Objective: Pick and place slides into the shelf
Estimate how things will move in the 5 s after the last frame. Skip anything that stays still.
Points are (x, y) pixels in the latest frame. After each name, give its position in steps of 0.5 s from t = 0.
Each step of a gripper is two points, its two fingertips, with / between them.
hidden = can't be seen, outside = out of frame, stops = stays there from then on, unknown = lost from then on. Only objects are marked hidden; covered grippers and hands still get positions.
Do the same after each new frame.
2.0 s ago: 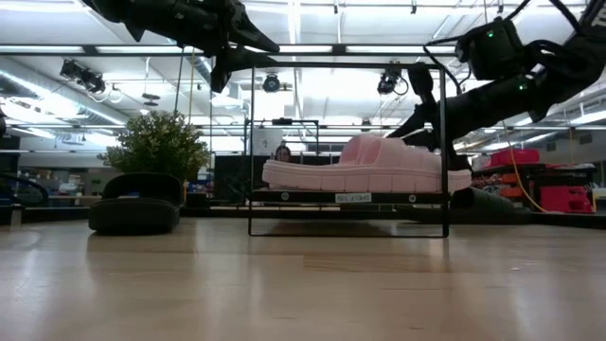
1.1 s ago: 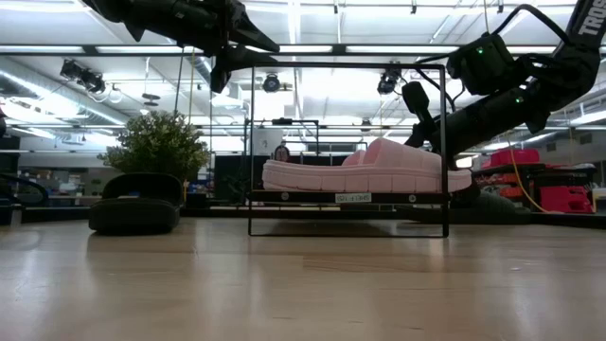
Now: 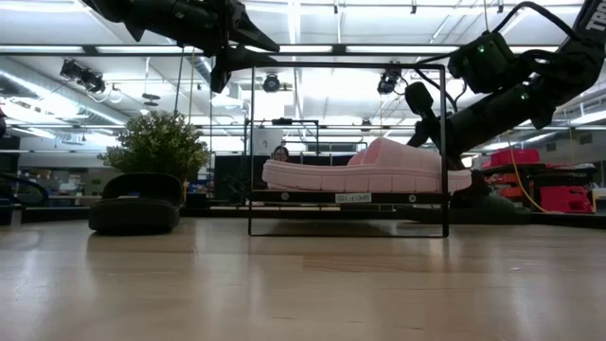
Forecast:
robot's right gripper: (387, 164)/(391, 173) (390, 158)/(397, 170) (431, 134)/(438, 146) (465, 107)/(473, 116) (495, 127)/(506, 132) (488, 156)/(500, 158) (475, 167)/(486, 168) (478, 181)/(492, 182) (483, 182)/(509, 183) (475, 193)/(506, 194) (479, 204)/(510, 206)

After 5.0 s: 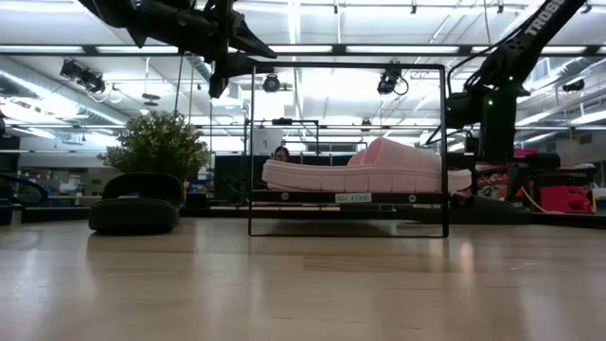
black slide sandal: (467, 209) (465, 209) (459, 209) (458, 208) (458, 207) (449, 208) (441, 208) (437, 183) (441, 121) (434, 66) (414, 41)
robot's right gripper: (479, 204)/(510, 206) (467, 206)/(493, 212) (469, 194)/(477, 196) (467, 185)/(488, 191) (470, 185)/(501, 194) (460, 192)/(487, 207) (470, 200)/(474, 202) (462, 168)/(463, 169) (459, 101)/(459, 101) (448, 24)/(448, 24) (424, 8)/(424, 9)

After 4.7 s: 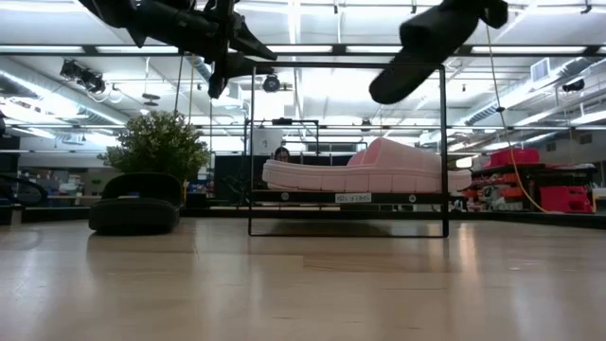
black slide sandal: (428, 47) (405, 37) (382, 27) (363, 18) (365, 18) (375, 36) (366, 55) (361, 57) (361, 49) stops
robot's left gripper: (273, 71)/(277, 59) (277, 60)/(281, 42) (283, 32)/(284, 2) outside outside outside (334, 1)/outside (342, 18)/(338, 4) (333, 36)/(330, 18) (334, 35)/(330, 15) (333, 33)/(330, 11)
robot's right gripper: (439, 11)/(439, 12) outside/(417, 0) outside outside outside outside (380, 8)/(380, 9) (374, 9)/(374, 10) (376, 0)/(376, 1) stops

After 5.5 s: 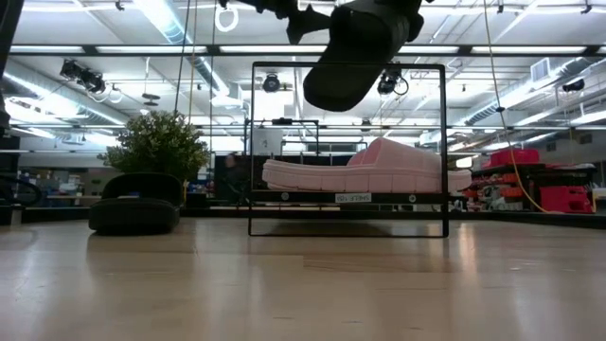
black slide sandal: (361, 50) (356, 51) (347, 47) (347, 48) (342, 58) (332, 70) (322, 80) (315, 92) (320, 114) (318, 129) (316, 144)
robot's left gripper: (338, 23)/outside (360, 21)/outside (364, 15)/outside (365, 10)/(366, 4) (347, 39)/(350, 35) (312, 51)/(316, 47) (254, 70)/(256, 65) (257, 84)/(259, 80) (267, 110)/(268, 105) (266, 129)/(268, 124) (261, 133)/(263, 129)
robot's right gripper: (377, 1)/(377, 2) (373, 4)/(373, 5) outside/(368, 1) outside/(367, 2) (379, 9)/(379, 22) outside/(412, 11) (414, 7)/(417, 18) (413, 6)/(416, 17) (412, 7)/(415, 18) (410, 19)/(414, 31) (410, 20)/(414, 32)

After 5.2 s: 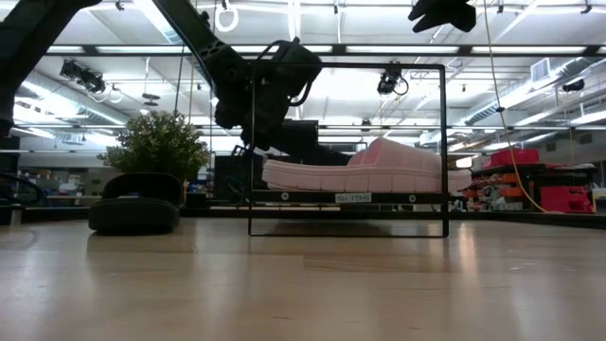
black slide sandal: (315, 150) (315, 153) (314, 156) (314, 159) (314, 162) (314, 162) (314, 164) (315, 166) (316, 168) (318, 171) (319, 175)
robot's left gripper: (260, 135)/(262, 131) (258, 136)/(261, 132) (256, 137)/(258, 133) (260, 142)/(263, 137) (263, 146)/(266, 139) (264, 147)/(268, 140) (262, 147)/(266, 140) (265, 150)/(269, 142) (268, 156)/(273, 145) (271, 162)/(278, 148) (273, 173)/(283, 155)

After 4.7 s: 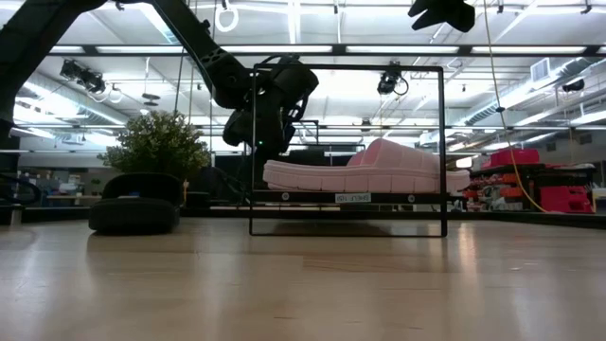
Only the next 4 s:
robot's left gripper: (272, 165)/(280, 149) (271, 180)/(282, 161) (270, 188)/(282, 167) (267, 196)/(284, 169) (270, 196)/(285, 167) stops

